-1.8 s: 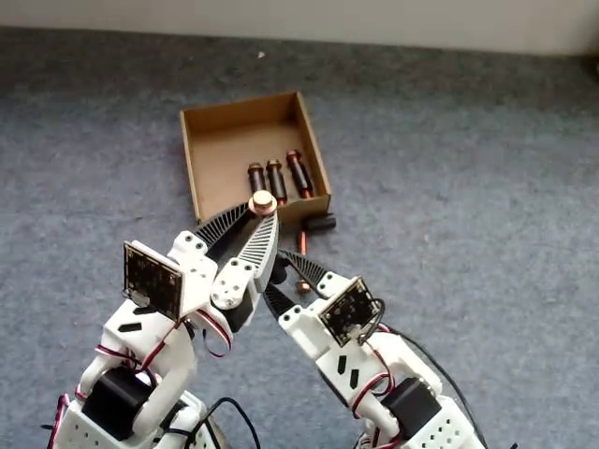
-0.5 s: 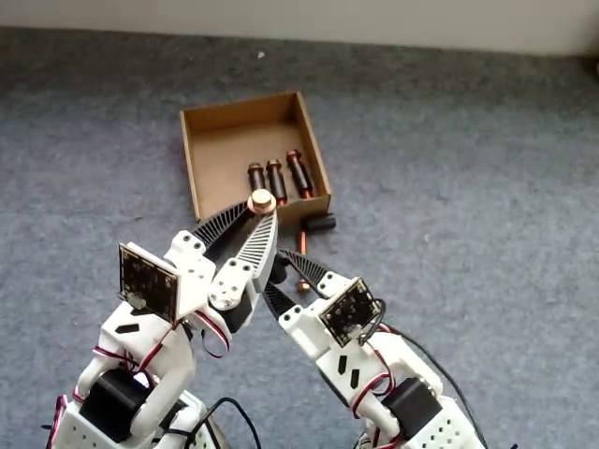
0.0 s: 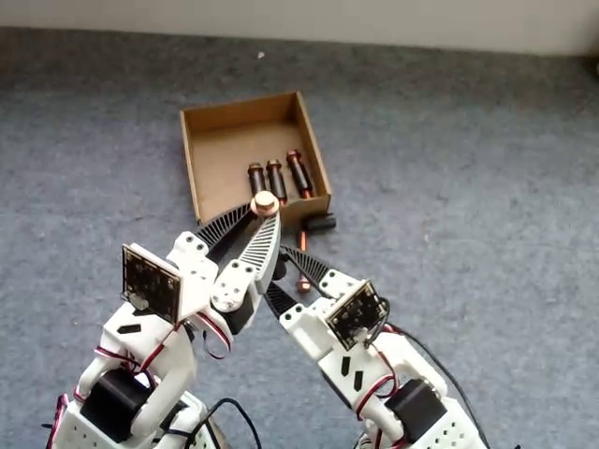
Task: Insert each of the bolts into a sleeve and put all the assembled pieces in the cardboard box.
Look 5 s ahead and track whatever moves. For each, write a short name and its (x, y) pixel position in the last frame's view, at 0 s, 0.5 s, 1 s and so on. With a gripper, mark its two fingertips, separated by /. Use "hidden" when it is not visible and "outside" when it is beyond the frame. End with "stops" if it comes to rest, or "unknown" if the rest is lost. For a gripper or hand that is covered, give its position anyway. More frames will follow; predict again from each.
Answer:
copper bolt: (270, 224) (282, 234) (286, 240) (303, 243) (321, 245) (325, 245) (326, 250) (324, 231) (276, 175) hidden hidden
black sleeve: (277, 266) (287, 252) hidden (307, 243) (320, 245) (324, 245) (325, 252) (323, 234) (275, 175) hidden hidden
bolt in black sleeve: (257, 185) (257, 185) (257, 185) (257, 185) (257, 185) (257, 185) (257, 185) (257, 185) (257, 185) (239, 191) (220, 197)
left gripper: (256, 203)/(279, 212) (269, 212)/(291, 223) (273, 215)/(297, 227) (263, 223)/(300, 239) (227, 205)/(241, 211) (174, 229)/(185, 231) (164, 244)/(175, 246) stops
right gripper: (261, 269)/(281, 246) (276, 255)/(293, 234) (280, 250)/(298, 229) (292, 247)/(314, 225) (306, 241)/(331, 228) (309, 239)/(334, 229) (310, 248)/(334, 237) (308, 232)/(331, 222) (265, 179)/(285, 168) (271, 181)/(293, 171) (277, 184)/(300, 173)

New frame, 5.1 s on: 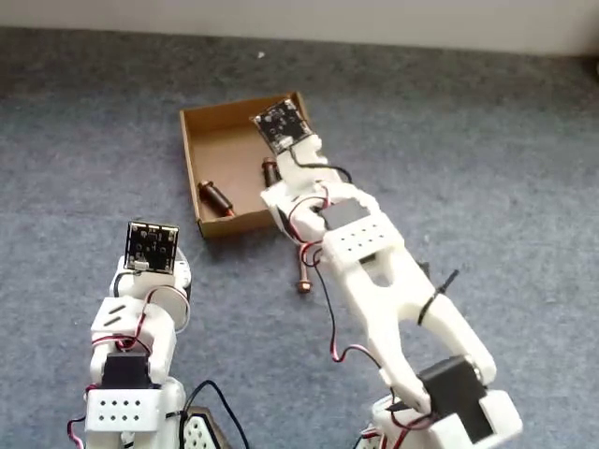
black sleeve: hidden hidden hidden hidden hidden hidden hidden hidden hidden (366, 246) (379, 244)
left gripper: (164, 246)/(175, 248) (164, 246)/(175, 248) (164, 246)/(175, 248) (164, 246)/(175, 248) (163, 246)/(174, 248) (163, 246)/(174, 248) (163, 246)/(174, 248) (163, 246)/(174, 248) (163, 246)/(174, 248) (165, 246)/(177, 248) (179, 244)/(190, 247)
right gripper: (278, 184)/(301, 174) (299, 211)/(325, 198) (311, 223)/(331, 203) (307, 229)/(327, 206) (305, 233)/(319, 212) (307, 233)/(319, 214) (311, 230)/(322, 211) (316, 228)/(326, 209) (338, 239)/(346, 219) (368, 256)/(373, 235) (379, 255)/(385, 234)

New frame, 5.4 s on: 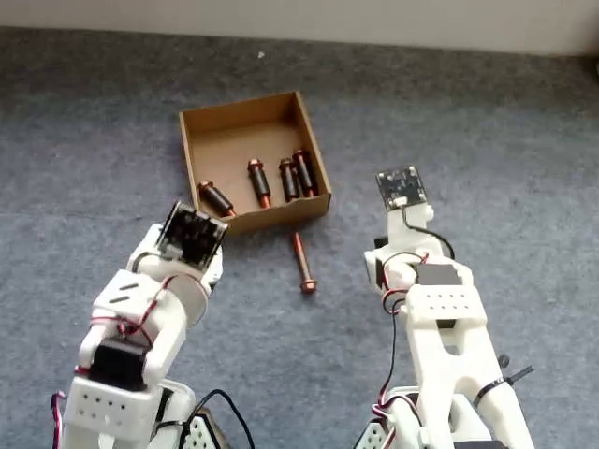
copper bolt: (302, 263) (302, 263) (302, 263) (302, 263) (299, 265) (262, 272) hidden (238, 272) (233, 269) (229, 268) (218, 267)
left gripper: (189, 243)/(200, 247) (237, 234)/(251, 242) (261, 234)/(281, 246) (279, 241)/(304, 253) (288, 253)/(307, 261) (259, 258)/(272, 263) (228, 261)/(242, 267) (232, 260)/(246, 265) (231, 256)/(245, 263) (228, 254)/(242, 261) (213, 255)/(228, 257)

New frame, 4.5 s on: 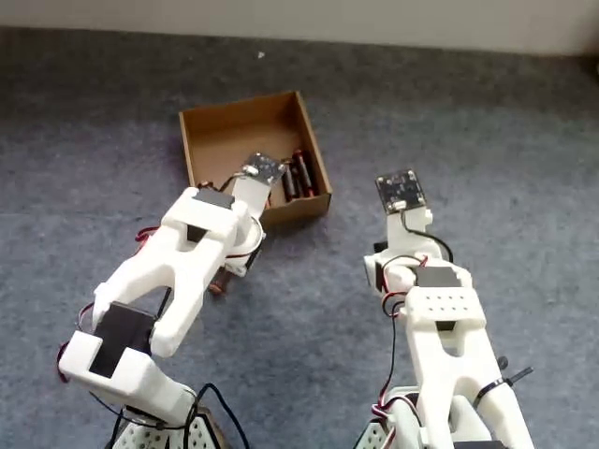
copper bolt: (229, 268) (218, 267) (201, 263) (182, 259) (195, 253) (196, 253) (197, 253) (197, 253) (197, 253) (199, 247) (201, 246)
left gripper: (228, 254)/(242, 261) (213, 255)/(228, 257) (192, 258)/(203, 253) (169, 261)/(177, 248) (172, 259)/(188, 237) (159, 260)/(184, 258) (156, 242)/(178, 260) (170, 238)/(181, 270) (186, 236)/(193, 270) (195, 230)/(200, 259) (198, 230)/(200, 258)

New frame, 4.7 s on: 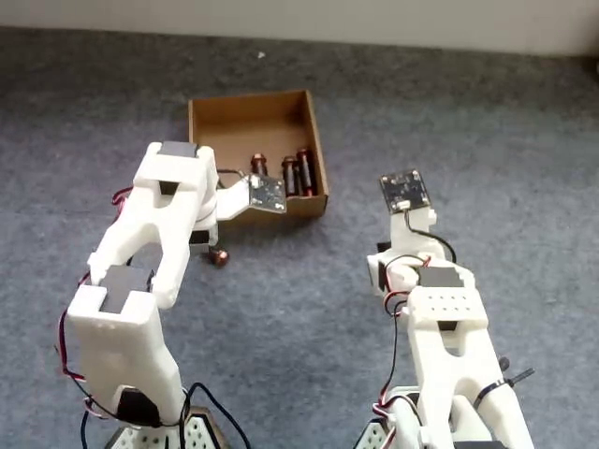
copper bolt: (200, 243) (201, 247) (201, 251) (202, 248) (201, 250) hidden hidden (189, 232) (204, 223) (227, 219) (256, 222)
black sleeve: (392, 247) (392, 247) (392, 247) (392, 247) (392, 247) (391, 247) (388, 246) (378, 244) (360, 242) (336, 246) (303, 251)
left gripper: (197, 226)/(200, 254) (198, 232)/(200, 260) (198, 237)/(200, 266) (201, 240)/(200, 257) (202, 240)/(199, 254) (197, 232)/(196, 245) (185, 226)/(194, 234) (182, 218)/(199, 222) (193, 207)/(215, 209) (212, 203)/(237, 202) (235, 207)/(262, 206)
right gripper: (391, 258)/(398, 237) (391, 258)/(398, 237) (391, 258)/(398, 237) (391, 258)/(398, 237) (391, 258)/(398, 237) (389, 257)/(398, 238) (378, 251)/(397, 244) (364, 246)/(389, 245) (346, 243)/(370, 240) (322, 249)/(345, 240) (288, 255)/(311, 241)

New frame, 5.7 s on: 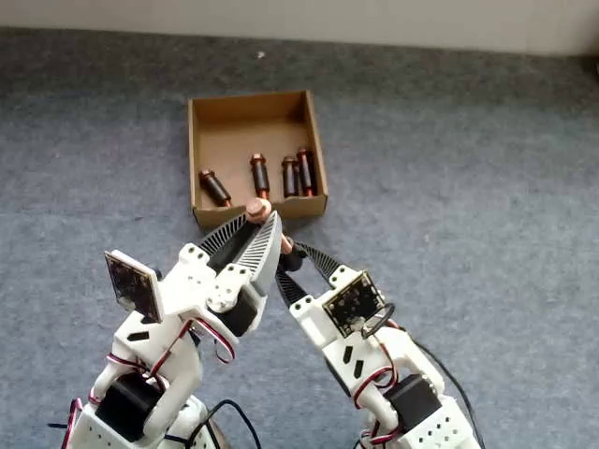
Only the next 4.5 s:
copper bolt: (290, 179) (290, 179) (290, 179) (290, 179) (290, 179) (290, 179) hidden (283, 179) (269, 181) (269, 181)
black sleeve: (290, 181) (290, 181) (290, 181) (290, 181) (290, 181) (290, 181) hidden hidden (270, 184) (270, 184)
copper bolt: (272, 229) (276, 239) (280, 249) (287, 256) (296, 238) (280, 176) (274, 169) (264, 176) (247, 180) (247, 180)
black sleeve: (291, 255) (288, 257) (284, 258) (285, 258) (295, 241) (280, 178) (274, 168) (264, 175) (247, 179) (247, 179)
bolt in black sleeve: (260, 178) (260, 178) (260, 178) (260, 178) (260, 178) (260, 178) (258, 178) (247, 179) (230, 182) (230, 182)
left gripper: (250, 212)/(276, 211) (254, 223)/(282, 225) (258, 233)/(289, 239) (248, 245)/(281, 251) (191, 259)/(217, 256) (168, 261)/(177, 259) stops
right gripper: (275, 261)/(296, 242) (275, 262)/(294, 243) (274, 264)/(292, 243) (276, 263)/(294, 243) (280, 240)/(305, 229) (264, 180)/(290, 169) (263, 166)/(287, 156) (271, 168)/(302, 159) (318, 227)/(347, 218) (349, 239)/(374, 232)

